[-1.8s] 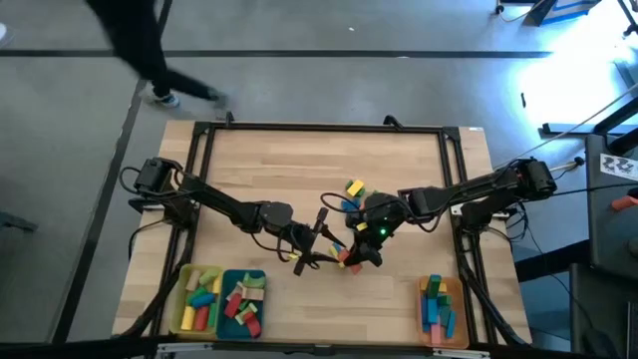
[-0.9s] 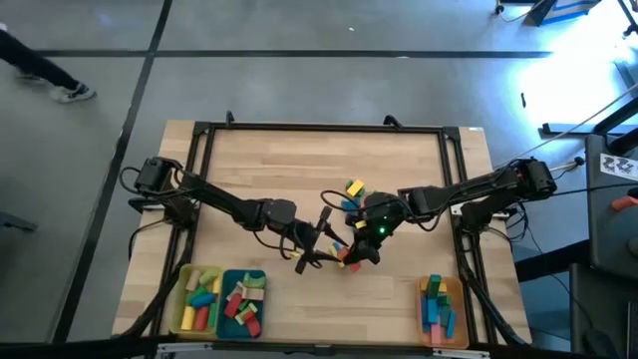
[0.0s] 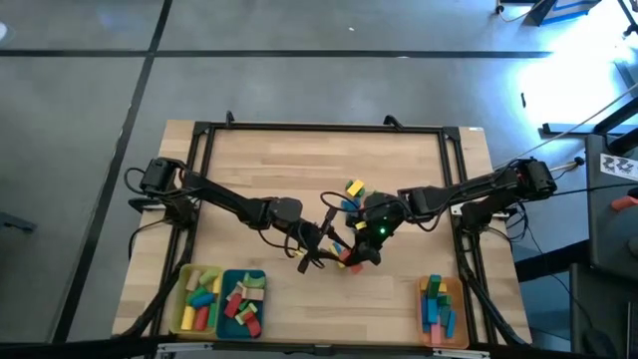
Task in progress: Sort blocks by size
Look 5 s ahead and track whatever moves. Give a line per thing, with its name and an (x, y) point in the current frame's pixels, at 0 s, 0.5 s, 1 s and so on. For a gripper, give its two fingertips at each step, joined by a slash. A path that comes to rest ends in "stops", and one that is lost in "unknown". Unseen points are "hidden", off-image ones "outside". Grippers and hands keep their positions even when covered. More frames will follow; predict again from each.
red arch block: (351, 261) (336, 262) (320, 262) (311, 262) hidden hidden (230, 283) stops
robot's left gripper: (351, 250)/(346, 258) (351, 249)/(347, 257) (348, 248)/(343, 257) (275, 253)/(273, 260) (233, 271)/(235, 278) (232, 272)/(235, 283) (263, 253)/(266, 264) (277, 240)/(279, 251) (277, 239)/(280, 250) (280, 231)/(283, 243) (314, 241)/(314, 254)
robot's right gripper: (346, 265)/(346, 263) (344, 264)/(344, 259) (355, 263)/(354, 258) (362, 251)/(362, 244) (361, 249)/(362, 242) (367, 248)/(368, 240) (390, 216)/(392, 208) (383, 216)/(384, 208) (383, 219)/(384, 210) (383, 221)/(383, 218) (374, 228)/(374, 225)

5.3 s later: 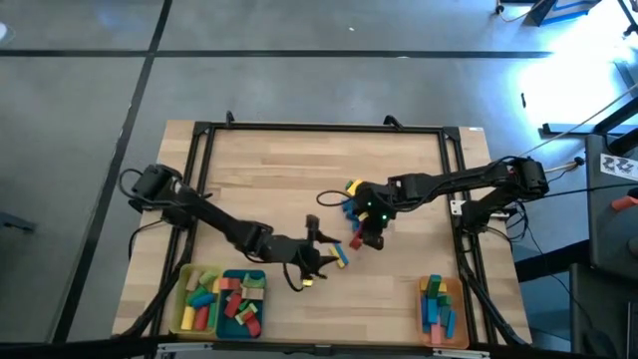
red block: (357, 240) (354, 242) (351, 243) (342, 247) (307, 263) (275, 275) (257, 274) (259, 275) hidden hidden hidden
robot's left gripper: (340, 244)/(338, 257) (347, 242)/(345, 255) (351, 239)/(348, 252) (351, 240)/(350, 248) (339, 250)/(337, 259) (273, 273)/(273, 283) (252, 272)/(255, 280) stops
robot's right gripper: (360, 237)/(361, 235) (351, 243)/(351, 241) (349, 244)/(349, 242) (349, 244)/(349, 240) (352, 246)/(351, 238) (355, 241)/(355, 232) (355, 240)/(355, 232) (361, 227)/(362, 217) (370, 222)/(371, 212) stops

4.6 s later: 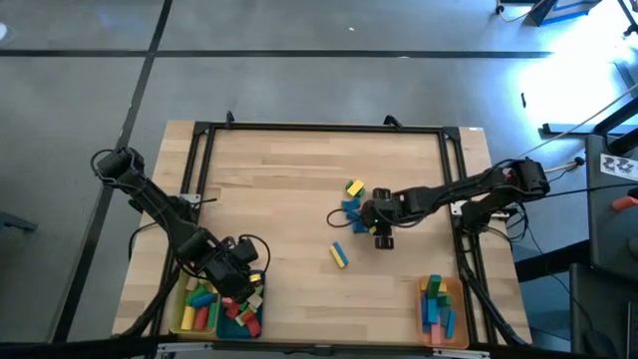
blue arch block: (362, 227) (361, 227) (360, 227) (360, 227) (360, 227) (360, 227) (360, 227) (360, 227) (360, 228) (352, 235) (337, 247)
robot's left gripper: (252, 269)/(256, 281) (252, 269)/(256, 281) (253, 267)/(258, 279) (255, 268)/(259, 280) (255, 268)/(259, 280) (255, 268)/(259, 280) (255, 268)/(259, 280) (255, 268)/(260, 279) (257, 268)/(261, 280) (284, 251)/(286, 264) (312, 240)/(311, 256)
robot's right gripper: (370, 228)/(370, 218) (370, 228)/(370, 218) (369, 228)/(368, 218) (366, 228)/(367, 218) (365, 230)/(366, 220) (366, 233)/(367, 217) (366, 232)/(366, 217) (366, 233)/(365, 218) (366, 235)/(365, 222) (362, 239)/(362, 231) (345, 254)/(342, 246)

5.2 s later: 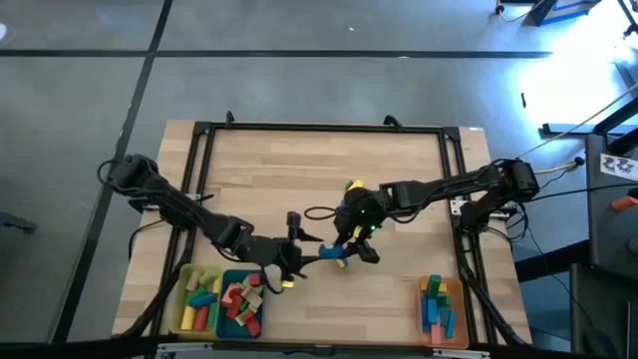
blue arch block: (331, 251) (326, 238) (326, 237) (322, 233) (320, 233) (318, 232) (302, 240) (277, 255) (252, 270) hidden hidden
robot's left gripper: (322, 242)/(320, 257) (327, 248)/(325, 263) (326, 243)/(323, 256) (325, 233)/(322, 246) (326, 228)/(324, 238) (325, 234)/(324, 235) (320, 242)/(320, 243) (264, 273)/(264, 275) (239, 283)/(241, 288) (246, 281)/(249, 288) (256, 273)/(258, 281)
robot's right gripper: (339, 258)/(335, 250) (331, 246)/(332, 239) (330, 247)/(334, 243) (325, 244)/(330, 243) (323, 242)/(329, 241) (323, 240)/(329, 239) (324, 247)/(331, 242) (340, 264)/(339, 253) (350, 250)/(352, 237) (373, 226)/(376, 212) (375, 218)/(379, 204)

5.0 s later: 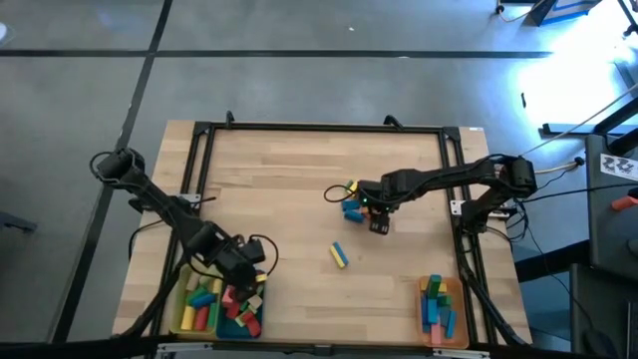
robot's left gripper: (256, 273)/(258, 281) (258, 271)/(260, 278) (258, 271)/(260, 278) (258, 271)/(260, 278) (258, 270)/(260, 277) (259, 269)/(261, 276) (260, 267)/(263, 275) (270, 261)/(272, 269) (298, 231)/(301, 239) (315, 231)/(316, 240) (315, 221)/(316, 230)
robot's right gripper: (375, 218)/(379, 204) (375, 217)/(378, 204) (372, 215)/(376, 201) (368, 212)/(372, 198) (376, 208)/(370, 194) (379, 203)/(374, 189) (374, 205)/(370, 192) (374, 199)/(373, 198) (355, 205)/(354, 203) (349, 207)/(349, 206) (356, 209)/(355, 202)

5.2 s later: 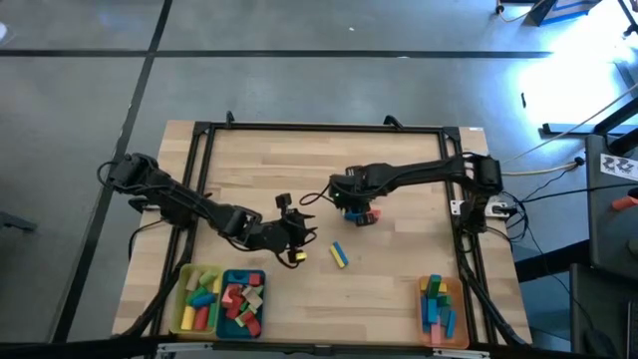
green block: hidden hidden hidden hidden hidden hidden hidden (340, 213) (332, 226) (335, 233) (334, 233)
robot's left gripper: (315, 218)/(317, 226) (315, 217)/(317, 226) (315, 217)/(317, 226) (315, 217)/(317, 226) (315, 217)/(317, 226) (315, 218)/(317, 226) (316, 217)/(317, 226) (317, 225)/(318, 234) (320, 219)/(320, 235) (328, 228)/(324, 244) (330, 227)/(327, 242)
robot's right gripper: (355, 204)/(353, 195) (358, 198)/(357, 192) (360, 198)/(359, 193) (359, 200)/(358, 195) (357, 202)/(357, 196) (358, 203)/(358, 197) (360, 203)/(359, 201) (342, 219)/(342, 217) (335, 230)/(334, 228) (337, 237)/(336, 236) (336, 237)/(335, 236)

